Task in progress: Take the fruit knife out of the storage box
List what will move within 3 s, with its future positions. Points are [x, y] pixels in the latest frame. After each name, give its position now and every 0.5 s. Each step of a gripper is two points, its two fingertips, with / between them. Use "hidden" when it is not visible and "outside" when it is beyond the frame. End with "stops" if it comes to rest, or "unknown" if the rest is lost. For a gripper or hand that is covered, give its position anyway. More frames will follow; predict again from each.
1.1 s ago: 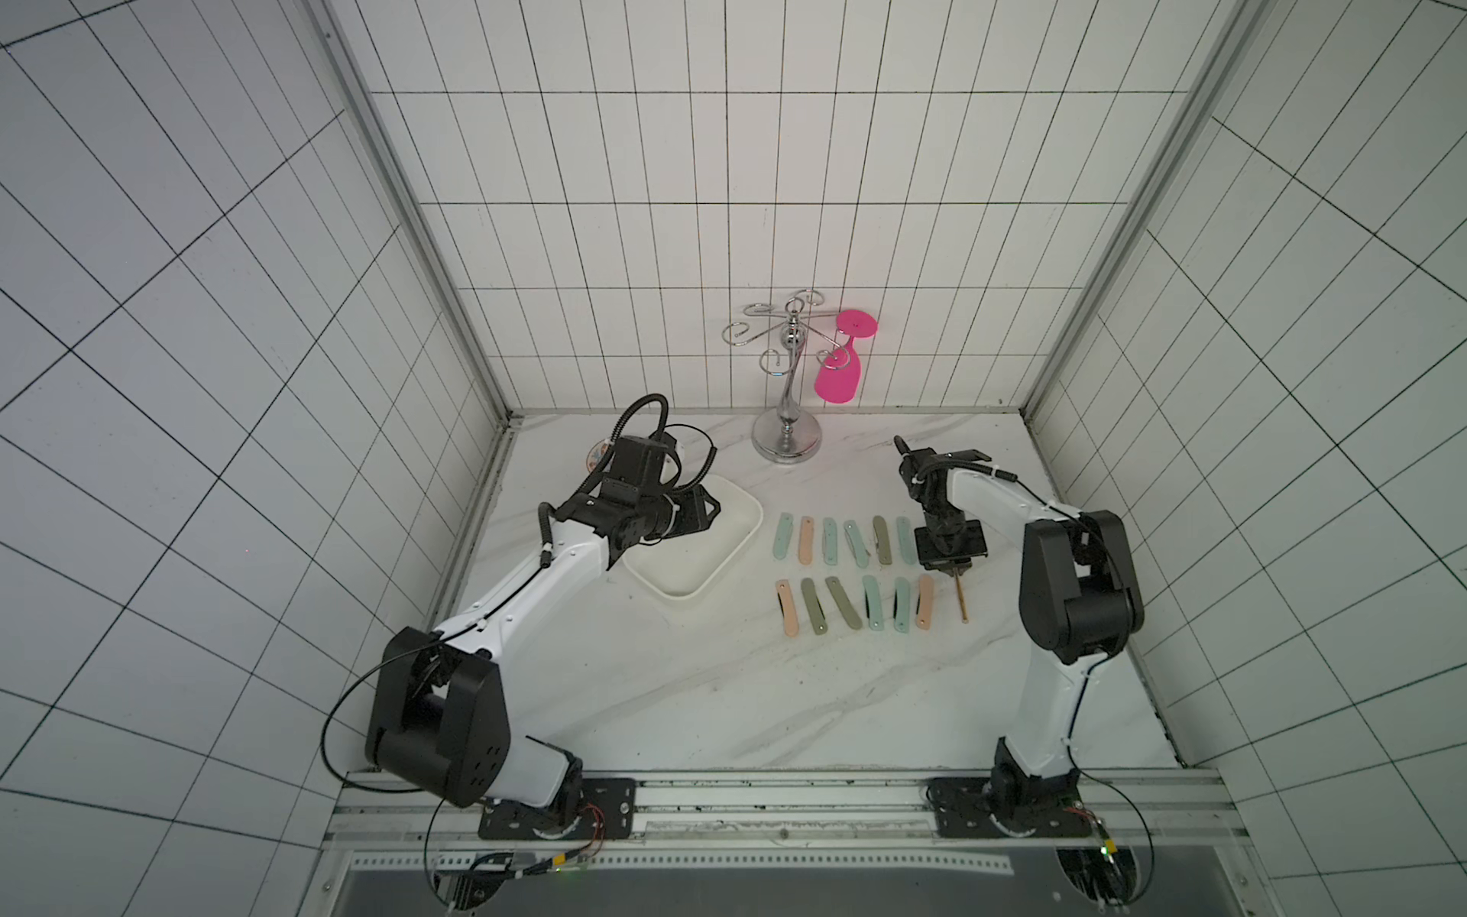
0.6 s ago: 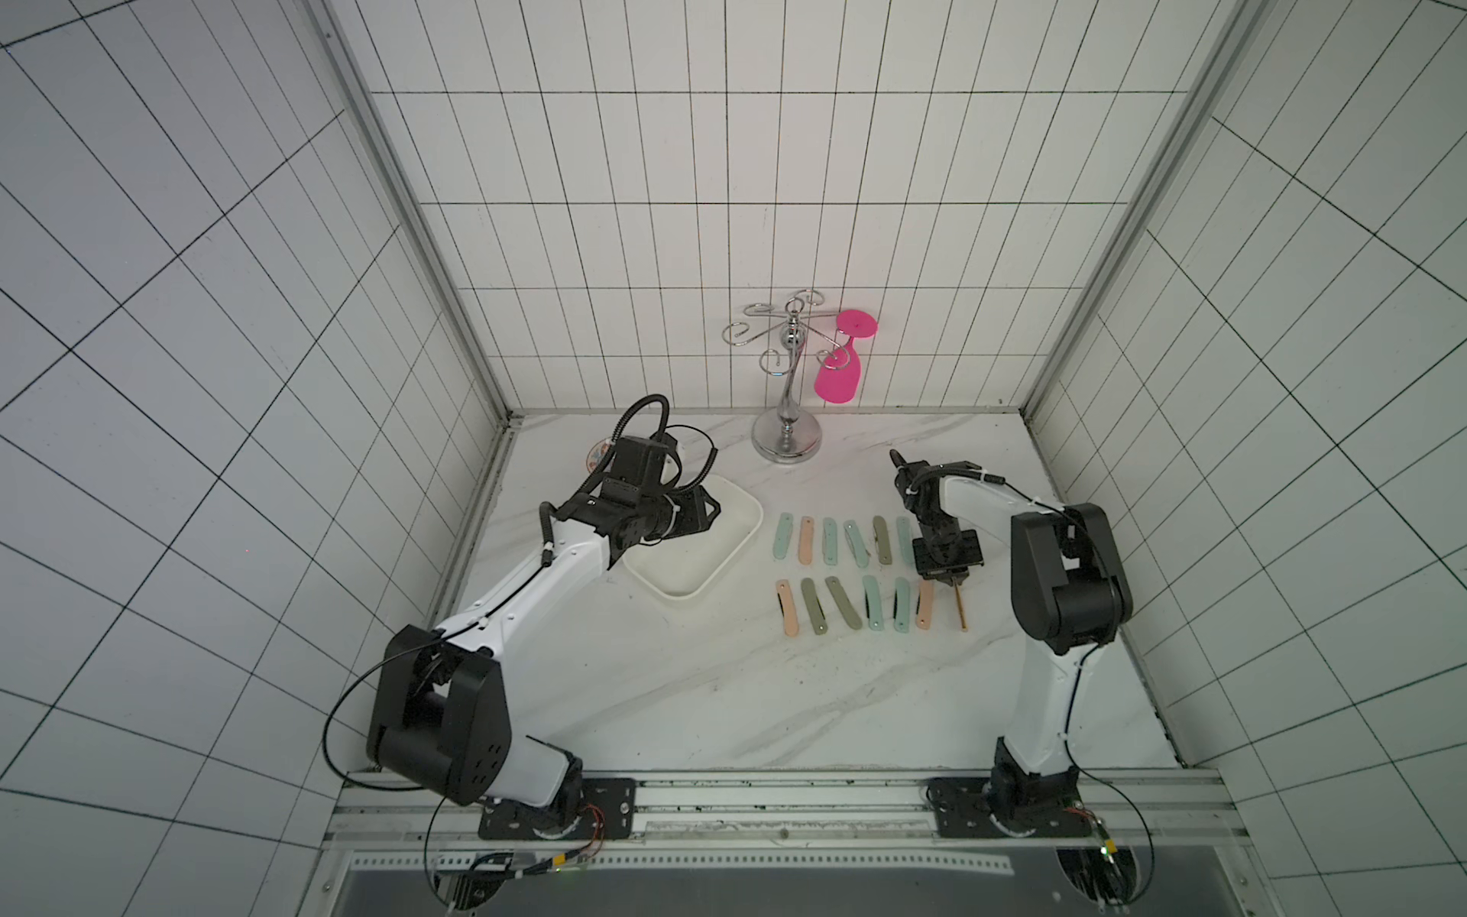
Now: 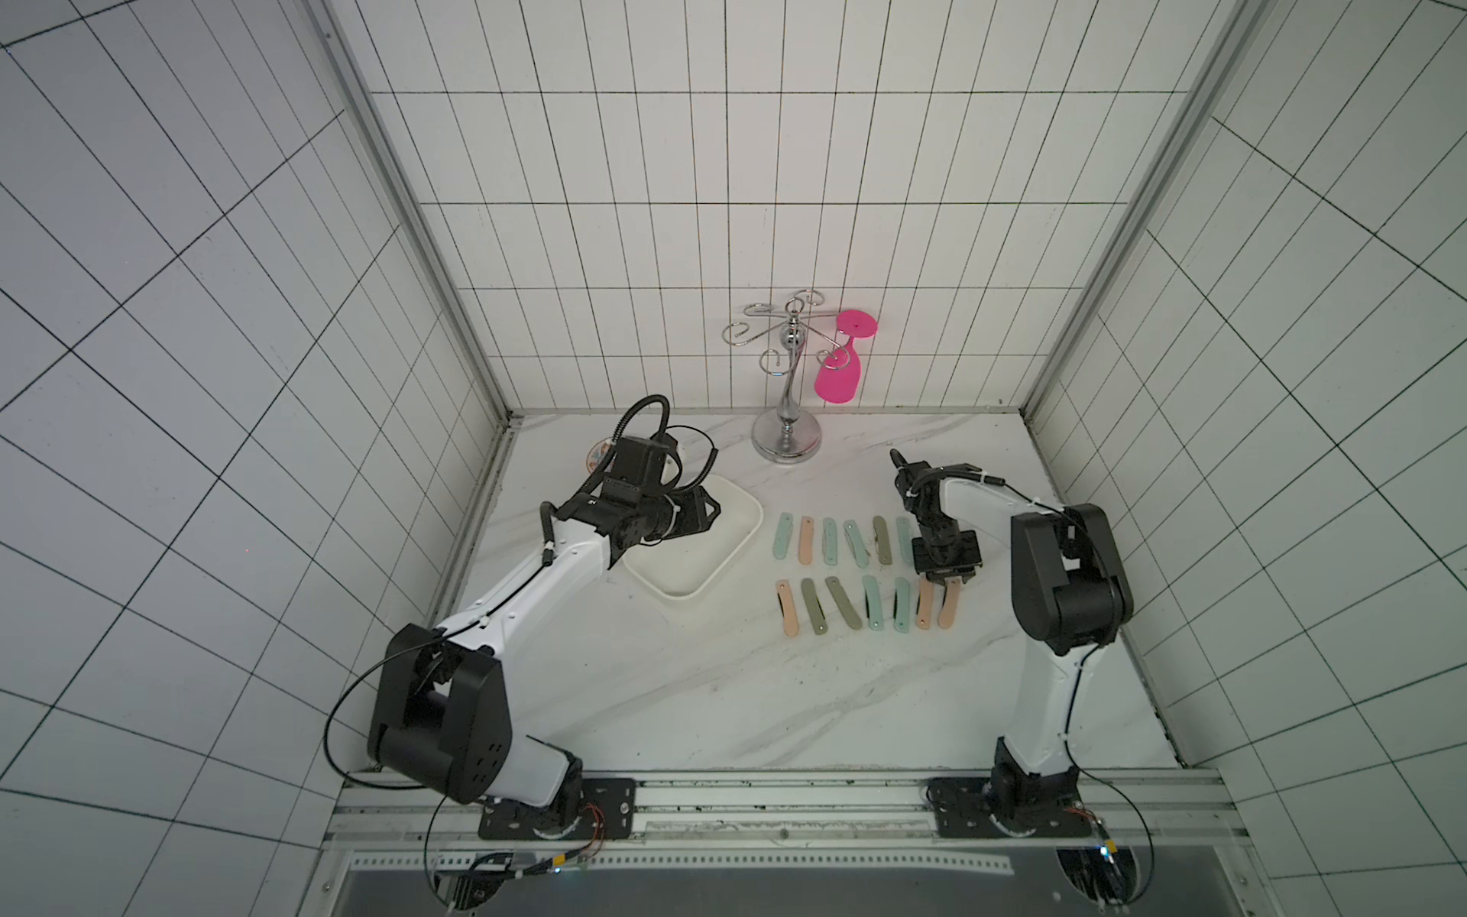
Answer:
left gripper: [713, 518]/[704, 507] [711, 518]/[701, 507] [681, 495]/[665, 488] [656, 497]/[637, 493] [630, 540]/[608, 536] stops
right gripper: [940, 585]/[967, 580] [940, 564]/[967, 562] [919, 509]/[926, 500] [931, 477]/[942, 465] [941, 527]/[950, 515] [958, 549]/[967, 537] [940, 571]/[949, 557]

